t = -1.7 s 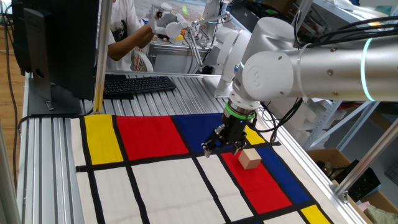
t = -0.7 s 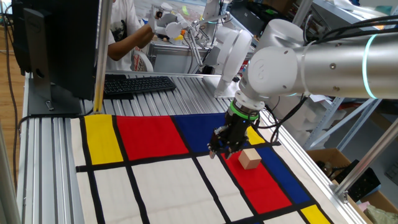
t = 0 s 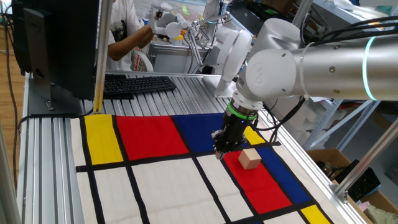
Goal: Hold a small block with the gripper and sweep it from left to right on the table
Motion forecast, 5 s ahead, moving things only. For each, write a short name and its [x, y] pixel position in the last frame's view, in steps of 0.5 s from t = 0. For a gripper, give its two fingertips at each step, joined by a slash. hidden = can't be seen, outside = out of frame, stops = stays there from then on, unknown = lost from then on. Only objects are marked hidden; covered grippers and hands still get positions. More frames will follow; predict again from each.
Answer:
gripper: [218, 159]/[218, 159] [218, 159]/[218, 159] [222, 152]/[222, 152] [229, 144]/[229, 144] [236, 140]/[236, 140] stops

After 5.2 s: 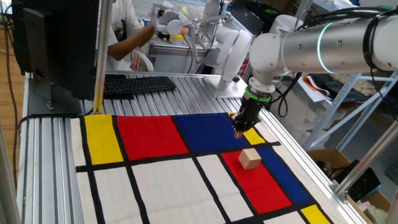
gripper: [236, 138]/[236, 138] [236, 138]/[236, 138] [236, 138]/[236, 138] [236, 138]/[236, 138] [236, 138]/[236, 138] [235, 138]/[235, 138] [239, 136]/[239, 136] [247, 138]/[247, 138] [252, 140]/[252, 140] [253, 142]/[253, 142] [253, 145]/[253, 145]

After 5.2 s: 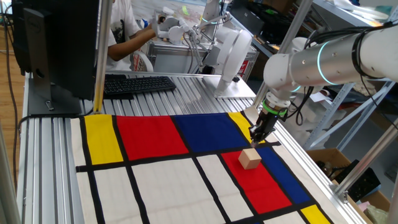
gripper: [251, 148]/[251, 148] [250, 149]/[250, 149] [250, 150]/[250, 150] [250, 150]/[250, 150] [249, 150]/[251, 150] [247, 151]/[253, 150] [245, 151]/[255, 149] stops

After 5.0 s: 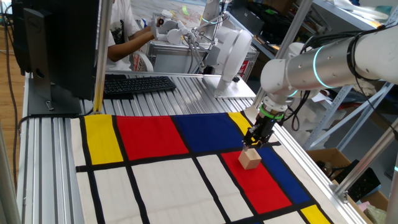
gripper: [244, 152]/[255, 150] [242, 151]/[257, 150] [242, 152]/[257, 150] [241, 156]/[256, 154] [240, 157]/[255, 155] [240, 158]/[254, 156] [239, 159]/[254, 158] stops

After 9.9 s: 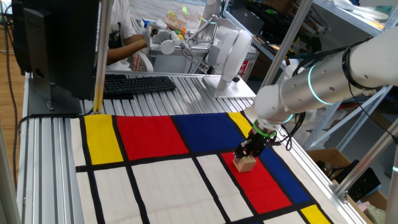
small wooden block: [244, 162] [242, 162] [241, 163] [239, 163] [239, 163] [239, 164] [238, 164] stops
gripper: [235, 163]/[246, 162] [233, 163]/[244, 163] [231, 164]/[242, 164] [230, 164]/[242, 164] [230, 165]/[242, 164] [230, 164]/[241, 164] stops

